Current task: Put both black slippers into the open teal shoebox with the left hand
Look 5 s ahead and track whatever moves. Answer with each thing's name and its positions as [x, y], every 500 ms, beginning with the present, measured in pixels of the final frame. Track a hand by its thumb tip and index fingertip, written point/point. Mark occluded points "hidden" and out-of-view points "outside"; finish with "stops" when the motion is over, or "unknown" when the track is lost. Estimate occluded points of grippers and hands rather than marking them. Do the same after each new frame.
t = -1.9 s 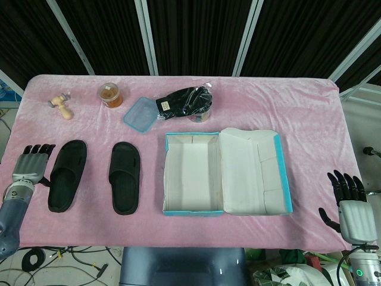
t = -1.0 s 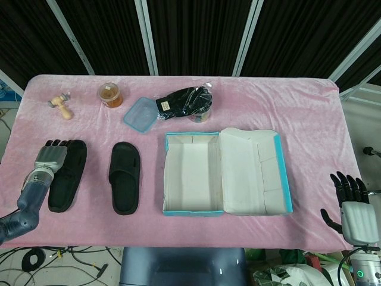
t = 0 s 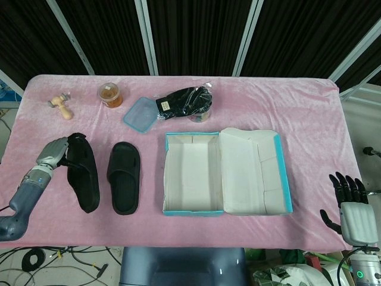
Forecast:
black slipper: [83, 173] [118, 158] [163, 154] [197, 161] [207, 164] [212, 170] stops
left hand: [82, 167]/[86, 136] [114, 154]/[120, 121] [158, 151]/[165, 117] [191, 158]/[199, 124] [202, 163]/[210, 129] [208, 171]/[217, 137] [207, 173]/[217, 141] [204, 173]/[217, 137] [201, 173]/[214, 136] [194, 171]/[207, 133] [162, 164]/[168, 120]
right hand: [321, 210]/[330, 175] [323, 210]/[332, 175] [325, 210]/[335, 175] [330, 211]/[341, 176] [334, 213]/[346, 177] [336, 214]/[349, 178] [336, 214]/[349, 179] [335, 215]/[348, 180] [335, 216]/[348, 180] [334, 215]/[348, 179] [330, 213]/[342, 178]

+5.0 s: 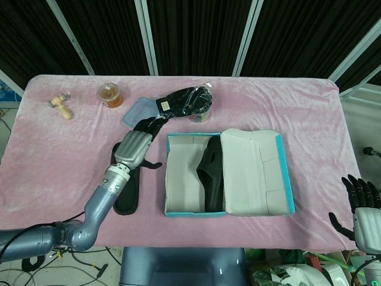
black slipper: [124, 178] [124, 178] [124, 178] [126, 179] [129, 173] [150, 168] [180, 163] [193, 167] [193, 171] stops
left hand: [162, 164]/[168, 120] [121, 174]/[121, 139] [120, 174]/[123, 141] [125, 173]/[132, 144] [125, 167]/[131, 138] [143, 163]/[148, 132] [171, 159]/[176, 126] [185, 163]/[191, 131] [185, 169]/[193, 136] [182, 171]/[192, 132] [175, 174]/[187, 134]
right hand: [330, 213]/[342, 178] [327, 212]/[339, 177] [329, 213]/[341, 178] [329, 213]/[341, 179] [329, 213]/[341, 178] [329, 214]/[342, 179] [332, 214]/[345, 179] [335, 215]/[348, 180] stops

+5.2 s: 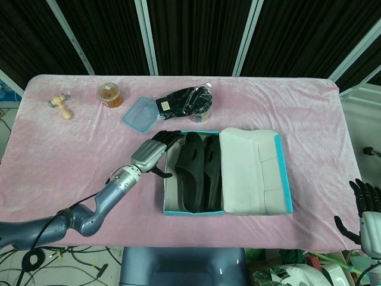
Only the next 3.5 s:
left hand: [172, 175]/[185, 135] [181, 181]/[185, 142] [194, 192]/[198, 154] [197, 199]/[202, 160] [195, 198]/[199, 162] [194, 197]/[196, 162] [182, 194]/[181, 155] [135, 179]/[129, 136]

